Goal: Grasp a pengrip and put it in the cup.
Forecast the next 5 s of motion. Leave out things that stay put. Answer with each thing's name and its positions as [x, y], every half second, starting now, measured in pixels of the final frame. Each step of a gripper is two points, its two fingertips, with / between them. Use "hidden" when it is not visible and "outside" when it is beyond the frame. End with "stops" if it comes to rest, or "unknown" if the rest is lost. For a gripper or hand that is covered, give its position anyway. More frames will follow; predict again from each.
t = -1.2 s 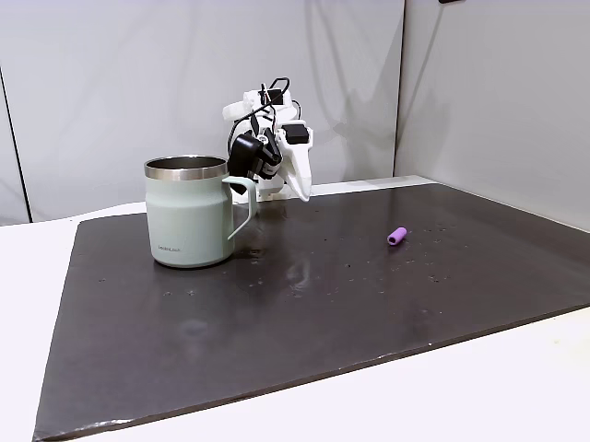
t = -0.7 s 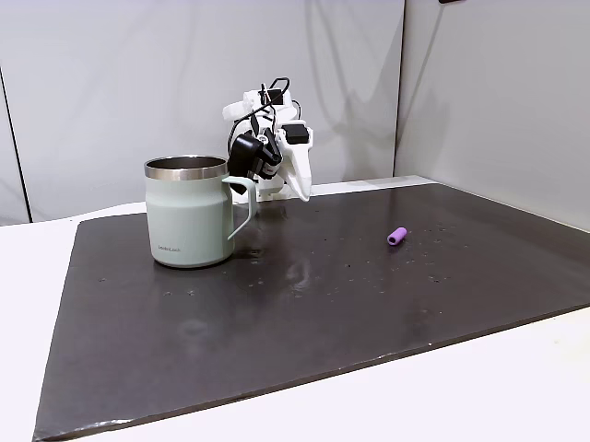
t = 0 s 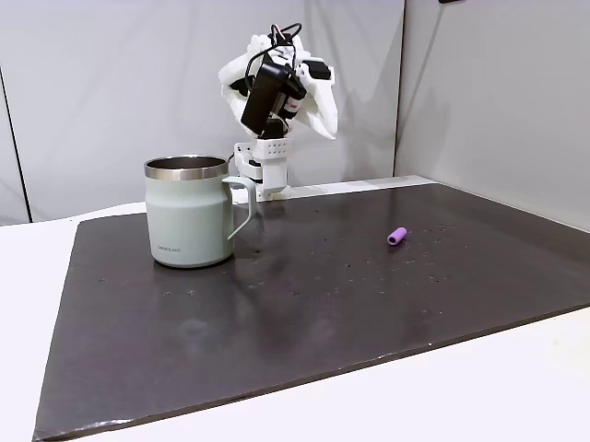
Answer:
purple pen grip: [397, 236] [397, 236] [397, 236] [397, 236] [397, 236] [389, 230] [380, 198] [301, 136] [221, 106] [183, 105] hidden
white robot gripper: [332, 139]/[335, 137] [358, 140]/[361, 137] [369, 175]/[385, 173] [375, 218]/[408, 219] [378, 239]/[411, 242] [380, 236]/[390, 235] [370, 203]/[379, 202] [292, 138]/[297, 137] [210, 106]/[214, 106] [170, 107]/[175, 103] [167, 118]/[178, 102]

